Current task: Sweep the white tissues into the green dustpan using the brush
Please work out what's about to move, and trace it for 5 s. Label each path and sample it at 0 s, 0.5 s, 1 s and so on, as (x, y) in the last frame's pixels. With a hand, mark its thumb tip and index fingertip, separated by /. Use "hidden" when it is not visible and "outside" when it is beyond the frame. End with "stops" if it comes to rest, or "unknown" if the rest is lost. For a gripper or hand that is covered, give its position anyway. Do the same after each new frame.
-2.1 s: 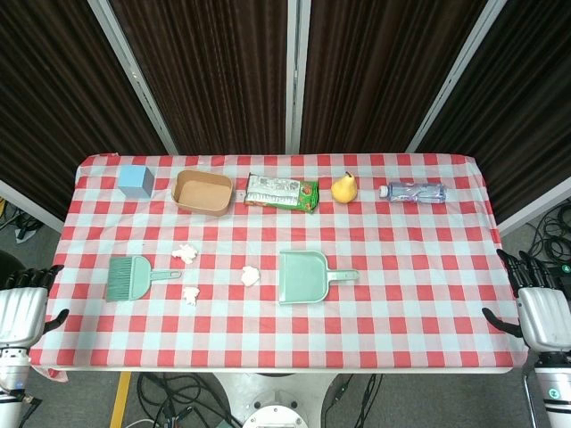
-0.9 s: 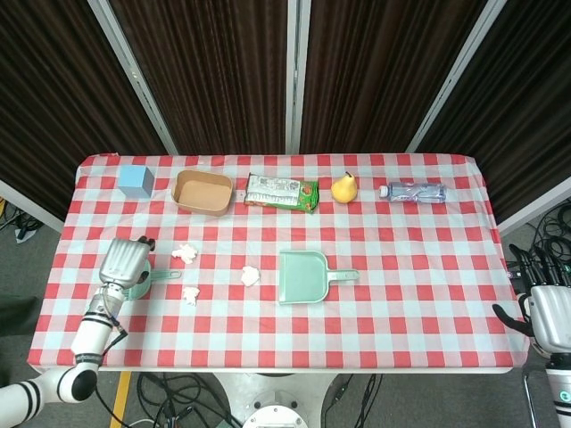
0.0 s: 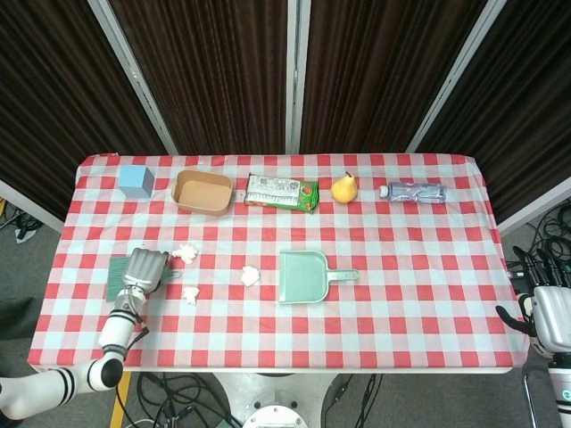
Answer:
green hand brush: (137, 277) (137, 277) (137, 273) (138, 268) (140, 268) (140, 268) (139, 268) (142, 264) (162, 261) (194, 266) (209, 268)
green dustpan: (310, 277) (310, 277) (310, 277) (310, 277) (310, 277) (310, 277) (309, 275) (307, 272) (298, 275) (285, 277) (278, 276)
left robot hand: (161, 283)/(170, 259) (161, 282)/(170, 259) (162, 275)/(169, 253) (161, 267)/(164, 250) (160, 265)/(163, 249) (159, 266)/(162, 250) (158, 265)/(161, 250) (159, 259)/(161, 244) (178, 256)/(180, 241) (209, 262)/(212, 246) (223, 264)/(226, 249)
right robot hand: (497, 307)/(514, 247) (497, 309)/(515, 248) (488, 308)/(498, 249) (430, 298)/(424, 256) (369, 288)/(359, 263) (348, 285)/(339, 263) (343, 281)/(335, 262) (340, 277)/(331, 259) (330, 279)/(320, 259) (316, 280)/(307, 262) (309, 279)/(301, 261)

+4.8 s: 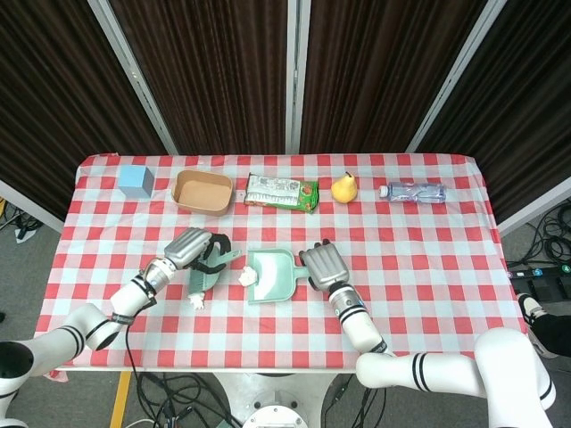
green hand brush: (210, 269) (207, 267) (195, 273) (201, 289) (213, 281) (230, 275) (246, 271) (250, 267) (236, 263) (209, 259) (189, 258)
green dustpan: (278, 276) (278, 277) (277, 280) (278, 282) (273, 281) (267, 279) (261, 277) (260, 276) (264, 275) stops
crumpled white tissue: hidden hidden (226, 264) (226, 264) (229, 268) hidden hidden hidden (264, 259) stops
crumpled white tissue: (196, 300) (203, 304) (207, 307) (207, 307) (213, 300) (231, 296) (248, 293) (257, 292) (262, 290) (267, 292) (267, 292)
crumpled white tissue: (248, 276) (246, 278) (245, 279) (245, 279) (242, 279) (246, 276) (254, 274) (262, 275) (267, 275) stops
left robot hand: (225, 265)/(227, 250) (221, 262)/(223, 247) (209, 267)/(208, 253) (213, 282)/(212, 267) (224, 272)/(221, 258) (241, 263)/(237, 250) (257, 258)/(253, 245) (261, 253)/(256, 241) (246, 250)/(242, 237) (221, 251)/(218, 237) (196, 249)/(198, 230)
right robot hand: (310, 279)/(302, 261) (309, 278)/(300, 261) (309, 280)/(300, 262) (309, 281)/(301, 263) (305, 281)/(296, 263) (298, 280)/(291, 264) (292, 279)/(285, 264) (290, 278)/(284, 263) (296, 279)/(287, 255) (308, 282)/(294, 242) (339, 274)/(326, 230)

